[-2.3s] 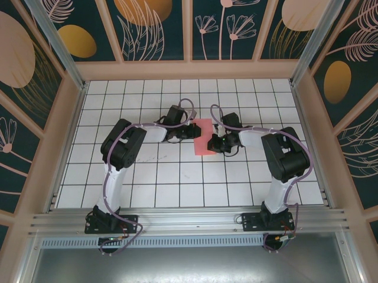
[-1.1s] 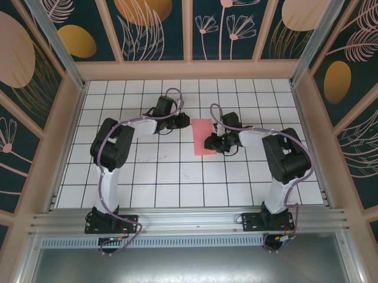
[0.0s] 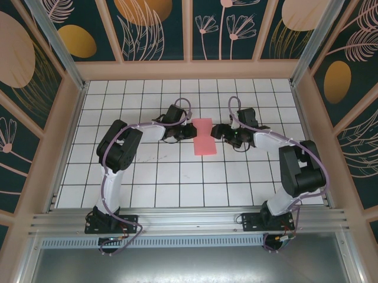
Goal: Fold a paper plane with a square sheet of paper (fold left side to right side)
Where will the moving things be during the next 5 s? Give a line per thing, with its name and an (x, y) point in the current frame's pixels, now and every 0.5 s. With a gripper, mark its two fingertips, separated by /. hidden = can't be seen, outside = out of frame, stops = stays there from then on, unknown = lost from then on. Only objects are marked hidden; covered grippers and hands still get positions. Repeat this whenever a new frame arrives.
robot's left gripper: (196, 133)/(197, 133) (196, 133)/(197, 133) (196, 133)/(197, 133) (189, 125)/(196, 125) (198, 137)/(208, 141) (206, 143)/(219, 149) (205, 143)/(218, 149) (210, 144)/(212, 145) (211, 145)/(211, 145) (206, 141)/(206, 141) (203, 139)/(203, 139)
robot's right gripper: (212, 135)/(224, 140) (209, 139)/(218, 143) (207, 139)/(214, 144) (205, 133)/(211, 137) (204, 127)/(210, 132) (203, 126)/(209, 130) (203, 126)/(209, 130) (204, 127)/(210, 131) (208, 120)/(216, 126) (221, 133)/(224, 134) (213, 150)/(213, 151)

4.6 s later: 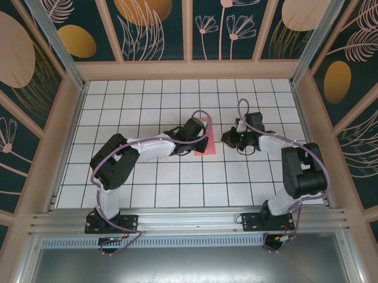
robot's left gripper: (206, 142)/(206, 142) (202, 139)/(202, 139) (199, 140)/(199, 140) stops
robot's right gripper: (220, 140)/(221, 140) (212, 151)/(212, 151) (212, 152)/(212, 152) (212, 152)/(212, 152) (212, 152)/(212, 152) (212, 152)/(212, 152) (212, 152)/(212, 152) (212, 152)/(212, 152) (212, 152)/(212, 152) (212, 152)/(212, 152) (212, 146)/(212, 146)

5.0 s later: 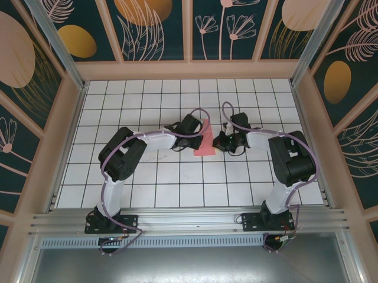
robot's left gripper: (198, 140)/(198, 140) (198, 140)/(198, 140) (198, 140)/(198, 140) (198, 140)/(199, 140) (194, 133)/(199, 135) (203, 141)/(206, 141) (204, 148)/(206, 149) (202, 151)/(205, 151) (202, 152)/(202, 152) (196, 153)/(196, 153) (198, 149)/(199, 149)
robot's right gripper: (212, 146)/(212, 146) (203, 134)/(203, 134) (203, 137)/(203, 137) (204, 139)/(204, 139) stops

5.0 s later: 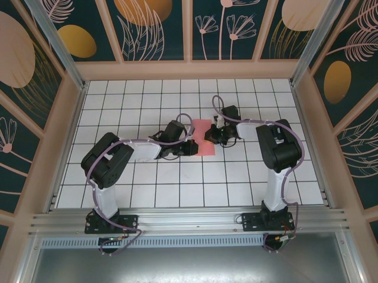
robot's left gripper: (198, 149)/(199, 149) (197, 151)/(197, 151) (197, 151)/(197, 151) (197, 151)/(197, 151) (197, 151)/(197, 151) (197, 151)/(197, 151) (197, 151)/(197, 151) (197, 151)/(197, 151) (197, 151)/(197, 151) (204, 140)/(204, 140) (202, 148)/(202, 148)
robot's right gripper: (204, 140)/(205, 140) (204, 139)/(205, 139) (202, 140)/(202, 140) (198, 145)/(198, 145) (198, 146)/(198, 146) (202, 143)/(202, 143) (209, 137)/(209, 137) (214, 131)/(214, 131) (205, 138)/(205, 138) stops

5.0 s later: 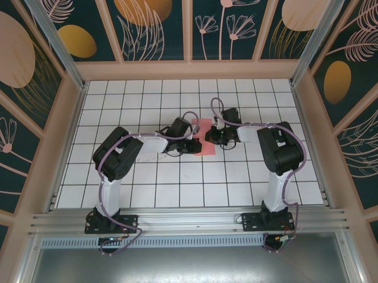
pink folded paper: (203, 137) (203, 137) (203, 137) (203, 137) (204, 137) (204, 137) (204, 136) (205, 132) (207, 110) (203, 90) (197, 90)
robot's left gripper: (202, 148)/(202, 148) (199, 151)/(199, 151) (193, 154)/(193, 154) (184, 141)/(190, 141) (194, 135)/(199, 134) (197, 135)/(197, 135) (195, 134)/(195, 134) (188, 132)/(192, 131) (175, 114)/(182, 111) (189, 103)/(189, 102) (192, 103)/(191, 103)
robot's right gripper: (205, 139)/(205, 140) (205, 140)/(206, 140) (205, 140)/(206, 140) (212, 124)/(218, 126) (216, 132)/(225, 135) (211, 133)/(221, 136) (205, 134)/(213, 138) (202, 135)/(202, 135) (214, 104)/(214, 104) (200, 95)/(201, 95) (198, 96)/(198, 96)

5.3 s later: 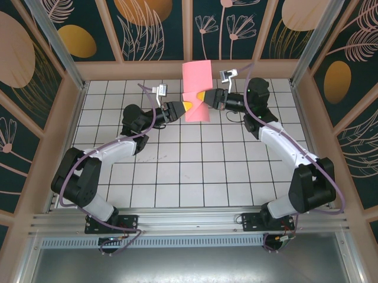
pink folded paper: (197, 91) (191, 101) (184, 127) (181, 143) (190, 147) (192, 146) stops
robot's left gripper: (192, 103)/(192, 103) (187, 111)/(187, 111) (186, 137)/(186, 137) (180, 149)/(181, 149) (196, 152)/(196, 153) (199, 146)/(211, 149) (172, 132)/(185, 128) (173, 139)/(182, 133) (176, 144)/(184, 139) (181, 146)/(189, 141) (183, 146)/(191, 141)
robot's right gripper: (198, 96)/(198, 96) (232, 96)/(241, 98) (253, 111)/(274, 118) (255, 113)/(277, 119) (253, 116)/(274, 122) (241, 122)/(261, 127) (210, 132)/(218, 133) (193, 129)/(200, 130) stops

